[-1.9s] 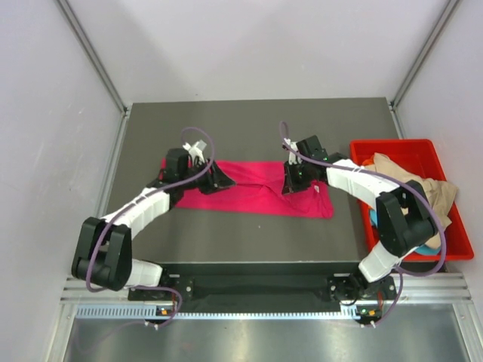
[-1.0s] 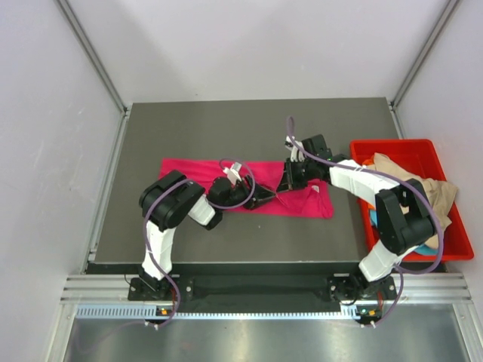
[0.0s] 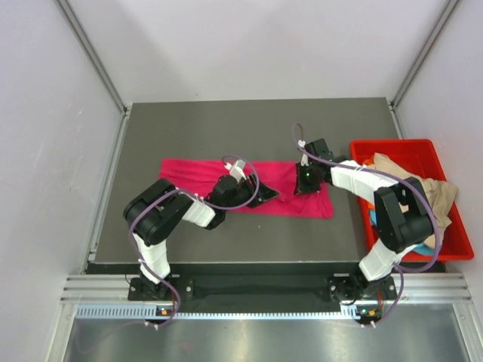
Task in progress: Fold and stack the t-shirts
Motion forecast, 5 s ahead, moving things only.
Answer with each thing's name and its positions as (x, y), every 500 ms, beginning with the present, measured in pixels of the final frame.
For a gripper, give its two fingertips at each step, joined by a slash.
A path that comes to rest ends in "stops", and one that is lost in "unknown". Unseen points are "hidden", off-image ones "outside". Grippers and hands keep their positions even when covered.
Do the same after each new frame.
robot's left gripper: (274, 196)/(279, 193) (268, 195)/(273, 192) (268, 196)/(273, 193) (270, 199)/(275, 197) (277, 196)/(282, 194) (279, 199)/(283, 197) (281, 197)/(281, 197) (271, 199)/(271, 199) (266, 205)/(266, 205) stops
robot's right gripper: (295, 193)/(296, 193) (285, 191)/(292, 190) (287, 195)/(287, 195) (290, 193)/(290, 193) (291, 194)/(291, 194) (291, 194)/(291, 194) (291, 193)/(292, 193) (299, 193)/(306, 195) (299, 205)/(305, 207) (299, 207)/(302, 208) (305, 201)/(305, 201)

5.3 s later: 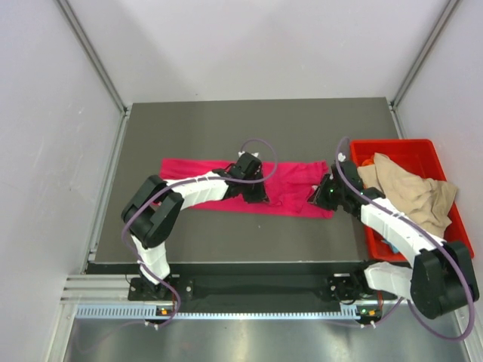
robot's left gripper: (268, 202)/(268, 202) (267, 204)/(267, 204) (267, 205)/(267, 205) (269, 201)/(269, 201) (264, 203)/(264, 203) (260, 202)/(260, 202) (258, 200)/(258, 200) (260, 200)/(260, 200) (264, 197)/(264, 197) (266, 185)/(269, 184) (249, 168)/(254, 166)
robot's right gripper: (309, 201)/(310, 201) (299, 205)/(303, 207) (298, 208)/(299, 208) (299, 207)/(299, 207) (295, 211)/(295, 211) (296, 211)/(296, 211) (294, 216)/(294, 216) (295, 216)/(295, 216) (296, 209)/(296, 209) (303, 201)/(303, 201) (305, 185)/(307, 186)

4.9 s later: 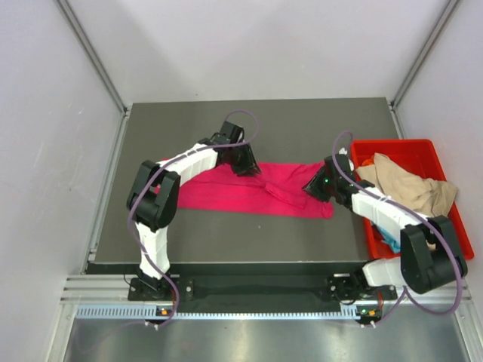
robot's left gripper: (256, 175)/(261, 173) (212, 163)/(216, 160) (184, 173)/(188, 169) (176, 173)/(179, 169) (175, 173)/(179, 168) (169, 171)/(173, 166) (168, 173)/(172, 168) (165, 173)/(169, 168) (146, 165)/(153, 157) (157, 155)/(163, 149) (160, 170)/(166, 164)
robot's right gripper: (304, 188)/(308, 191) (310, 170)/(317, 173) (321, 169)/(329, 173) (325, 171)/(325, 171) (326, 172)/(327, 172) (330, 155)/(331, 156) (326, 169)/(326, 169) (325, 165)/(325, 165) (319, 145)/(320, 145) (317, 134)/(320, 136) (311, 159)/(318, 164)

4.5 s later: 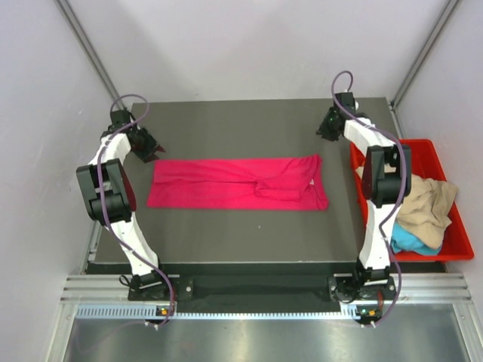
pink t-shirt: (239, 183) (239, 183) (237, 183) (235, 182) (240, 176) (249, 163) stops
robot's left gripper: (159, 157)/(164, 151) (160, 170)/(166, 164) (151, 171)/(158, 165) (140, 164)/(149, 157) (158, 153)/(165, 145) (157, 171)/(167, 164) (163, 173)/(166, 170) (165, 171)/(165, 171) (160, 171)/(160, 171) (159, 177)/(166, 171) (165, 176)/(168, 173)
robot's right gripper: (317, 134)/(321, 136) (310, 160)/(316, 166) (313, 162)/(318, 167) (311, 163)/(313, 164) (311, 143)/(311, 143) (305, 118)/(311, 122) (316, 115)/(325, 121) (317, 150)/(325, 156) (321, 149)/(329, 155) (325, 155)/(328, 157) (326, 151)/(326, 151)

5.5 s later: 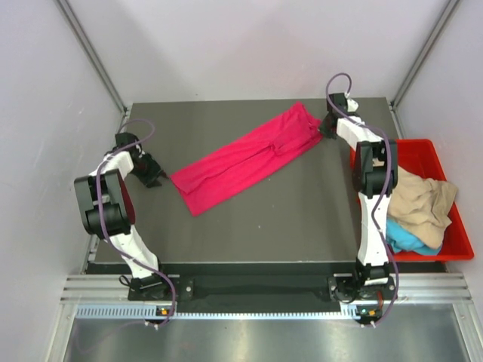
pink t-shirt: (250, 158) (255, 155) (256, 154) (256, 154) (256, 154) (256, 154) (256, 154) (256, 154) (256, 154) (263, 167) (272, 181)
robot's left gripper: (162, 184)/(168, 178) (161, 170)/(167, 164) (165, 160)/(171, 154) (167, 162)/(173, 157) (166, 163)/(172, 158) (166, 163)/(171, 157) (166, 163)/(172, 157) (167, 164)/(172, 159) (166, 163)/(171, 157) (166, 164)/(171, 158) (206, 187)/(213, 184)
robot's right gripper: (324, 135)/(324, 135) (329, 132)/(335, 137) (265, 163)/(272, 169) (226, 202)/(232, 206) (210, 212)/(216, 216) (213, 215)/(213, 215) (224, 219)/(224, 219) (215, 210)/(222, 214) (207, 209)/(212, 213) (219, 217)/(219, 217) (269, 253)/(269, 253)

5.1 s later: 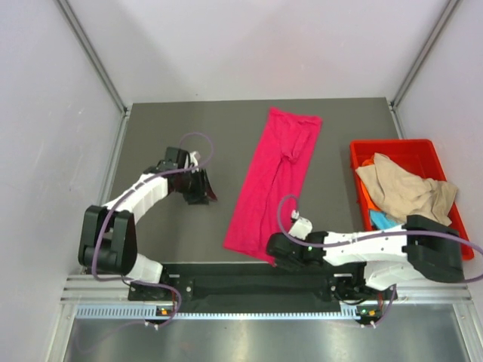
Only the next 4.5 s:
robot's left gripper: (209, 202)/(217, 200) (223, 227)/(232, 225) (231, 245)/(242, 244) (230, 227)/(243, 226) (243, 147)/(254, 145) (252, 135)/(262, 132) (261, 131)/(261, 131) (244, 116)/(244, 116) (223, 143)/(229, 141) (236, 223)/(245, 222)
robot's right gripper: (276, 260)/(276, 260) (291, 264)/(297, 265) (301, 244)/(308, 246) (309, 178)/(319, 181) (307, 140)/(312, 141) (314, 130)/(320, 133) (310, 125)/(310, 125) (299, 111)/(301, 112) (316, 121)/(321, 125) (315, 208)/(322, 210)

